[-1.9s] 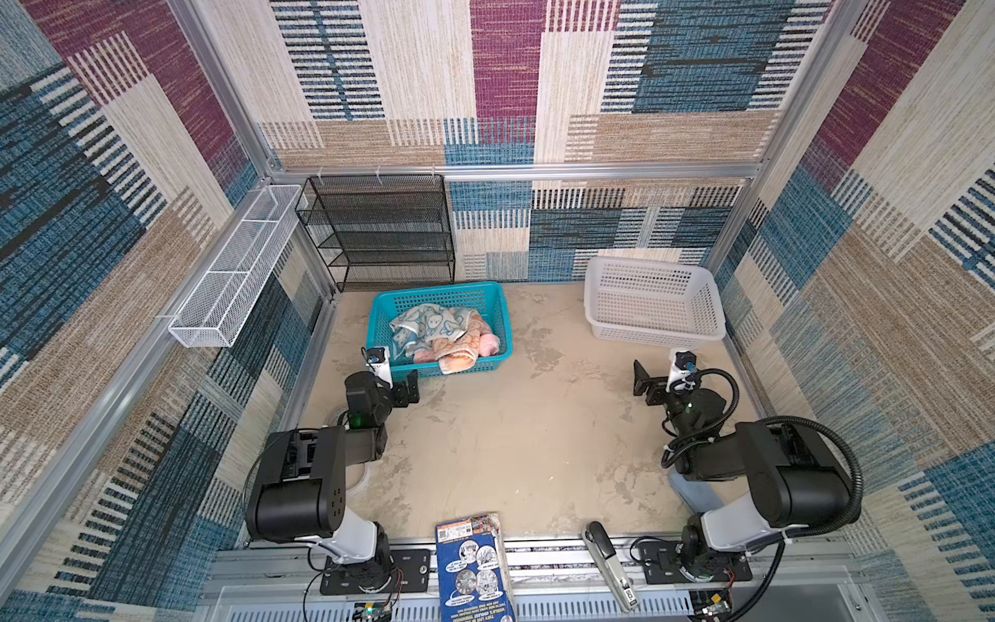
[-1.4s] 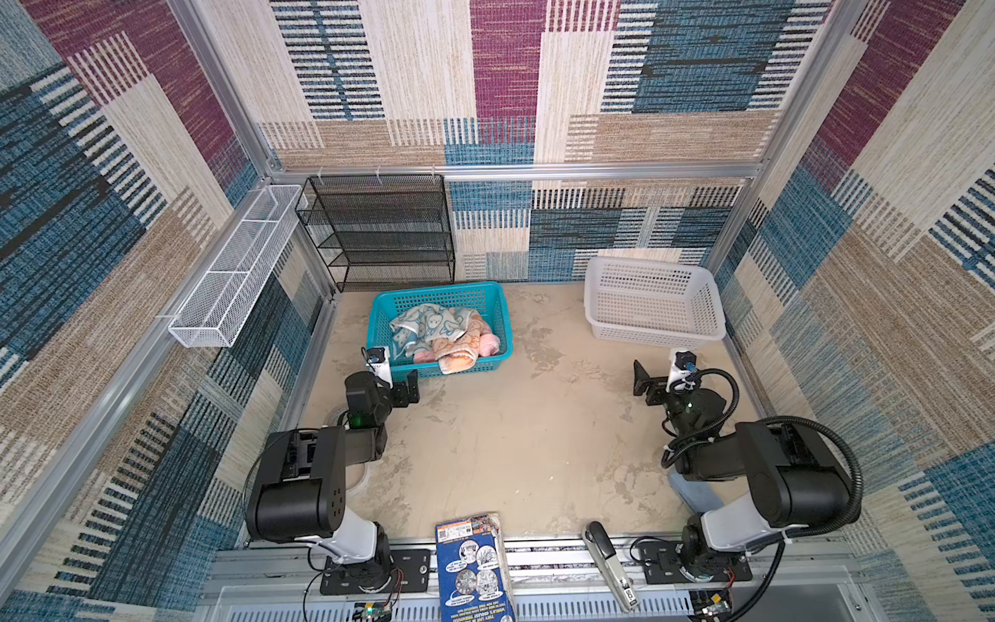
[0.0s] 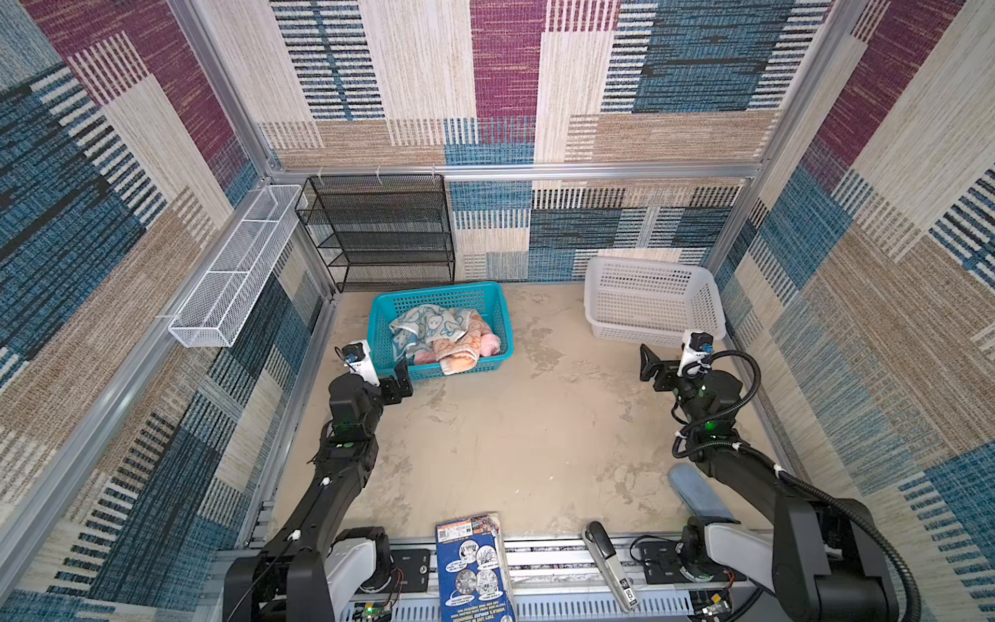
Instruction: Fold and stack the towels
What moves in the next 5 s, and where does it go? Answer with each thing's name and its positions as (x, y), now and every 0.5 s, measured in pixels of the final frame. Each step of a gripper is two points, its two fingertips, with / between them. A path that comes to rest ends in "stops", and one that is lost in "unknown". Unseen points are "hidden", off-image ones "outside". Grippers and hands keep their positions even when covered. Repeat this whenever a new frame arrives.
orange patterned towel: (460, 345) (460, 345) (460, 345) (460, 345) (460, 345) (457, 336) (457, 299) (503, 286) (547, 342) (541, 377) (542, 385)
robot's left gripper: (365, 368)/(405, 361) (402, 370)/(439, 362) (418, 385)/(453, 376) (407, 387)/(444, 377) (404, 389)/(443, 380) (402, 392)/(441, 382) (401, 386)/(440, 377) (409, 375)/(445, 368) (436, 369)/(470, 367) (469, 372)/(503, 375) (506, 395)/(534, 404)
robot's right gripper: (643, 346)/(682, 345) (592, 338)/(624, 330) (516, 326)/(540, 312) (468, 345)/(481, 332) (461, 352)/(472, 341) (454, 329)/(455, 328) (445, 246)/(445, 246) (504, 243)/(505, 243) (557, 315)/(558, 314) (532, 343)/(533, 343) (526, 357)/(527, 356)

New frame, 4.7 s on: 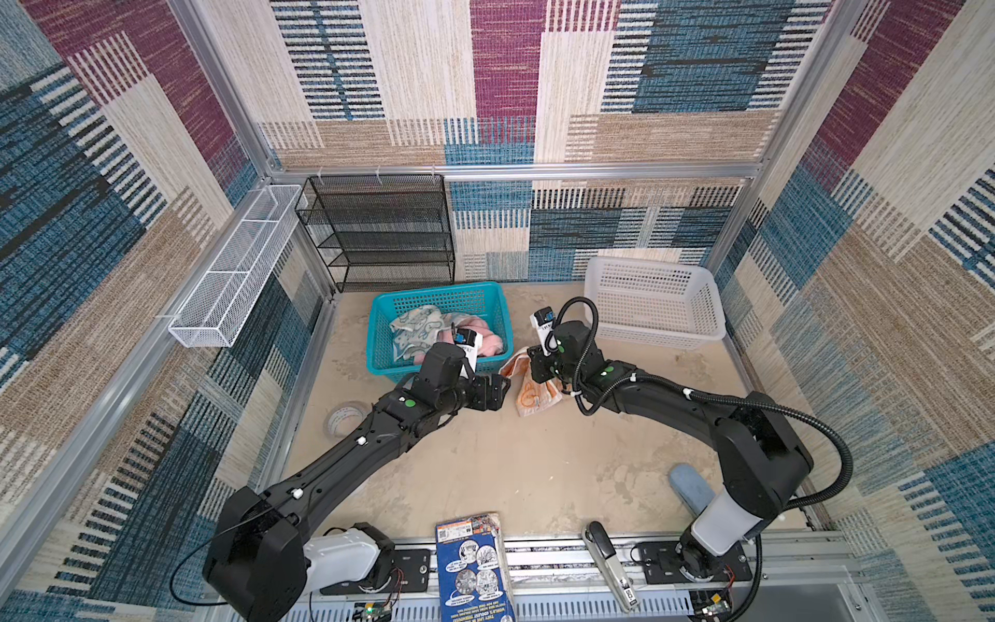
robot's left gripper: (477, 378)/(509, 383) (520, 402)/(548, 412) (520, 400)/(546, 408) (534, 401)/(556, 408) (532, 405)/(555, 412) (529, 402)/(553, 409) (521, 408)/(544, 419) (518, 406)/(545, 418) (514, 406)/(543, 418) (515, 408)/(543, 420) (493, 405)/(523, 413)
robot's right gripper: (529, 351)/(530, 350) (526, 356)/(528, 355) (539, 355)/(564, 349) (577, 395)/(587, 393) (573, 403)/(583, 401) (575, 403)/(581, 402) (553, 402)/(559, 399) (554, 395)/(569, 390) (562, 398)/(562, 398) (553, 378)/(554, 378) (558, 396)/(569, 391)

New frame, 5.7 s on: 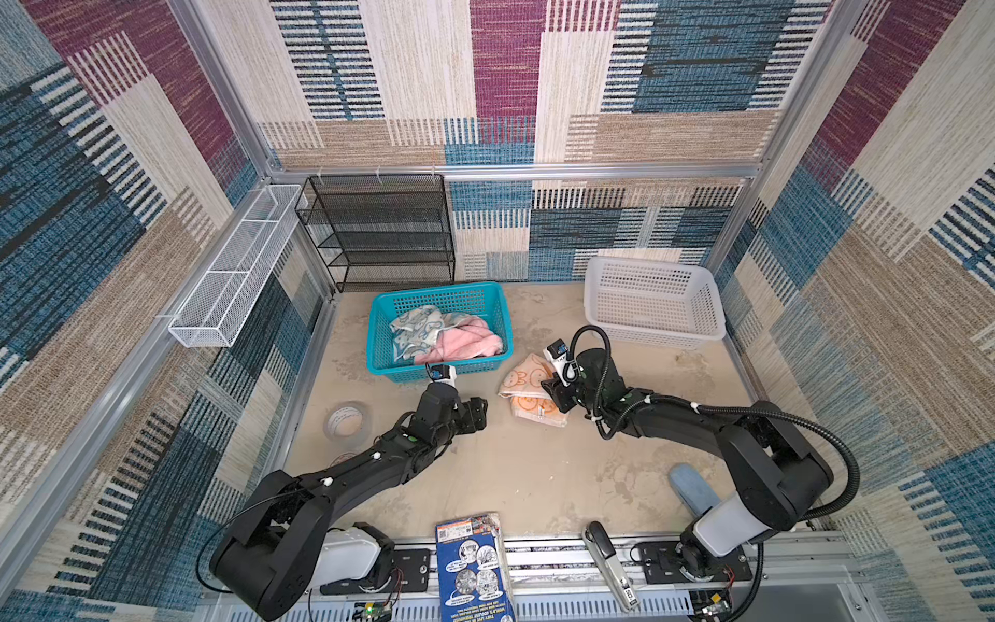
robot's left gripper: (457, 407)/(485, 403) (465, 401)/(492, 398) (468, 401)/(495, 400) (469, 402)/(496, 400) (470, 401)/(497, 400) (471, 402)/(497, 401) (474, 403)/(500, 403) (502, 406)/(527, 413) (515, 404)/(531, 409) (524, 402)/(524, 402) (515, 385)/(517, 385)
robot's right gripper: (542, 384)/(553, 376) (564, 407)/(573, 402) (569, 414)/(577, 412) (567, 415)/(574, 412) (571, 413)/(578, 411) (559, 413)/(567, 411) (546, 407)/(553, 405) (533, 398)/(533, 397) (525, 396)/(525, 395) (525, 391)/(526, 390) (552, 375)/(552, 375)

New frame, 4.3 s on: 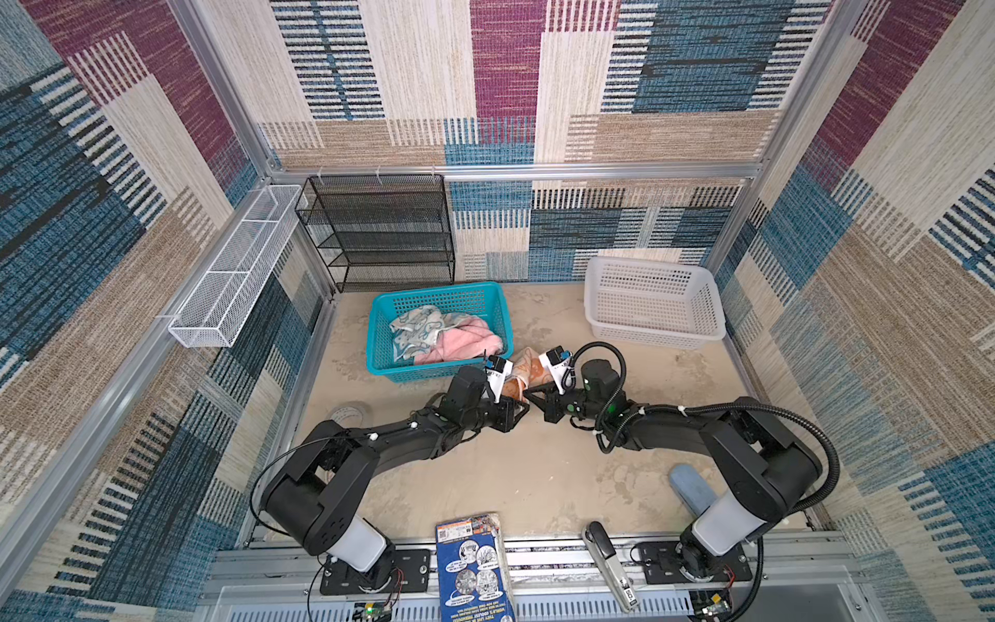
orange patterned towel: (525, 376) (530, 381) (534, 376) (546, 372) (564, 386) (561, 400) (549, 398) stops
robot's left gripper: (518, 405)/(529, 408) (522, 392)/(523, 393) (499, 377)/(500, 378) (465, 364)/(467, 364) (511, 396)/(512, 397) (500, 418)/(501, 418) (498, 411)/(499, 411) (492, 408)/(493, 408) (479, 412)/(480, 412) stops
robot's right gripper: (524, 393)/(524, 393) (536, 384)/(536, 383) (579, 354)/(580, 354) (627, 319)/(628, 319) (646, 304)/(646, 304) (582, 314)/(583, 314) (554, 321)/(576, 314) (536, 386)/(554, 373) (515, 452)/(527, 437) (506, 470)/(517, 453) (505, 469)/(513, 458)

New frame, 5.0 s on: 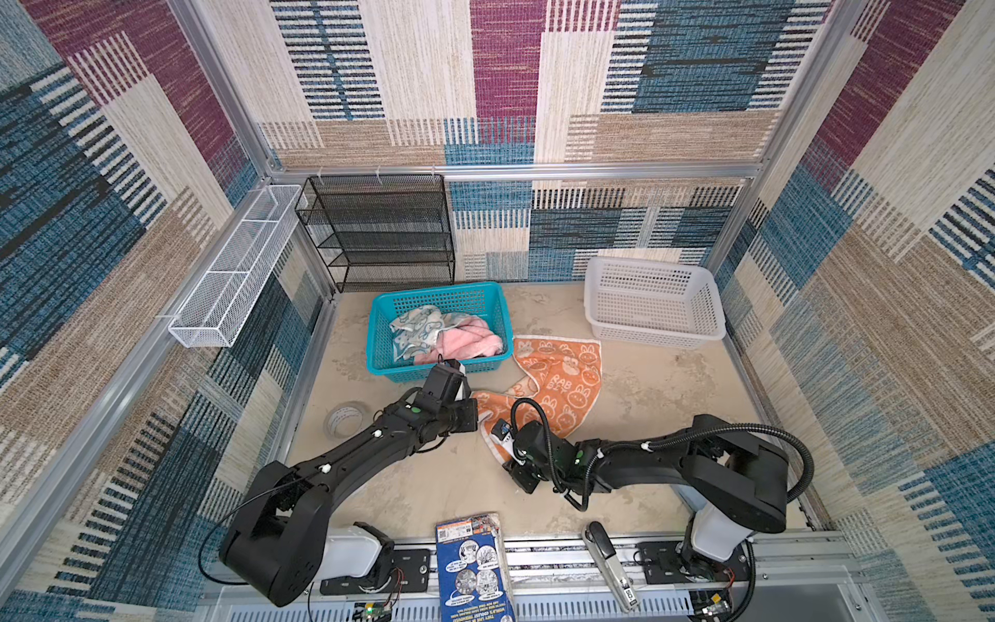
orange patterned towel: (549, 393) (549, 387) (550, 355) (556, 342) (557, 360) (561, 362) (550, 356) (547, 367) (561, 381) (558, 397) (561, 393)
robot's left gripper: (472, 415)/(473, 415) (478, 410)/(480, 410) (500, 340)/(501, 340) (518, 304)/(519, 304) (502, 303)/(503, 303) (523, 305)/(524, 305) (508, 302)/(509, 302) (499, 306)/(500, 306) (544, 301)/(546, 300) (555, 322)/(556, 322) (570, 313)/(571, 313)
robot's right gripper: (505, 468)/(513, 457) (521, 448)/(522, 447) (577, 335)/(579, 334) (619, 290)/(621, 290) (631, 291)/(633, 290) (627, 301)/(628, 300) (607, 303)/(609, 302) (612, 307)/(614, 306) (631, 319)/(632, 319) (615, 363)/(616, 363) (620, 353)/(621, 353)

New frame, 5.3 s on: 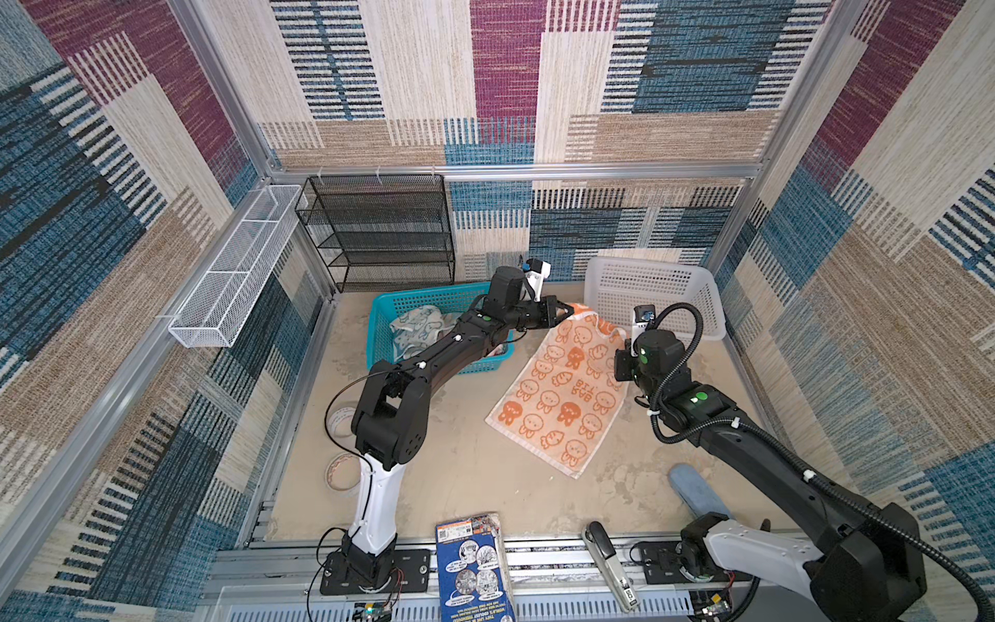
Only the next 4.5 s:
orange patterned towel: (563, 390) (559, 400) (554, 410) (552, 414) (552, 412) (552, 416) (552, 421) stops
robot's left gripper: (572, 311)/(573, 310) (565, 324)/(566, 324) (547, 358)/(548, 358) (525, 380)/(526, 380) (512, 389)/(513, 390) (504, 399)/(506, 399) (503, 401)/(504, 401) (491, 401)/(504, 404) (484, 389)/(506, 395) (505, 370)/(525, 376)
robot's right gripper: (627, 342)/(628, 342) (615, 367)/(616, 367) (600, 398)/(601, 398) (588, 421)/(589, 421) (579, 445)/(580, 445) (571, 460)/(572, 459) (560, 471)/(561, 470) (548, 484)/(565, 473) (573, 416)/(600, 416) (611, 422)/(632, 428)

